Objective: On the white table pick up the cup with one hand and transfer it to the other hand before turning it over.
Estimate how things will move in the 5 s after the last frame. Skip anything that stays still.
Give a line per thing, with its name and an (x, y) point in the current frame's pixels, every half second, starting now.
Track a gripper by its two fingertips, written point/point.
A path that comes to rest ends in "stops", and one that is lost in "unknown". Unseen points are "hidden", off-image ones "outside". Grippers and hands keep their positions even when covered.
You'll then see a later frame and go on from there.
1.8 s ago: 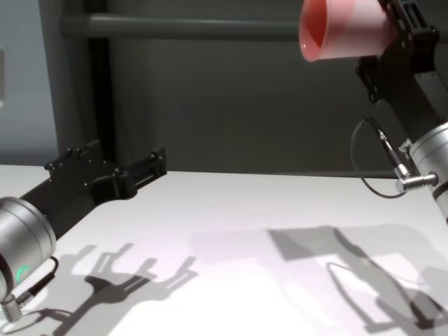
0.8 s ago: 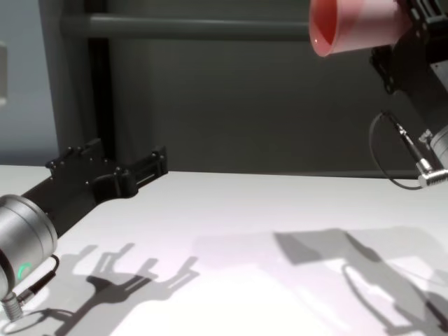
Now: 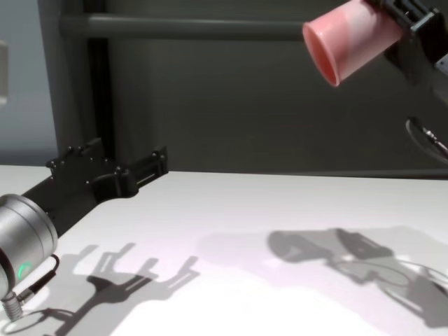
pink plastic cup: (352, 39) (315, 72) (302, 95) (298, 129) (287, 146) (272, 166) (256, 186) (251, 199) (247, 210) (248, 217) (249, 222)
robot's right gripper: outside/(365, 25) (320, 28)/(338, 50) (297, 59)/(321, 71) (283, 92)/(312, 95) (267, 119)/(297, 114) (247, 146)/(277, 133) (232, 164)/(261, 146) (223, 178)/(251, 159) (221, 191)/(248, 171) (221, 194)/(250, 174) (218, 196)/(253, 171)

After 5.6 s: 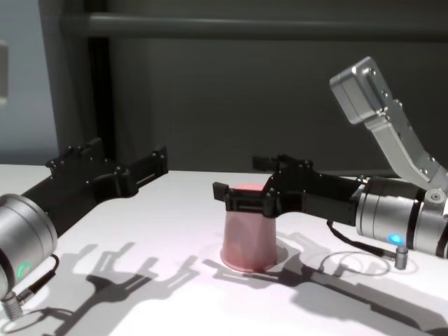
robot's right gripper: (214, 176)/(253, 151) (236, 143)/(278, 120) (287, 132)/(335, 111) (326, 137)/(379, 116) (348, 147)/(404, 124) (351, 159)/(408, 136) (342, 168)/(400, 145) (335, 169)/(393, 148) stops

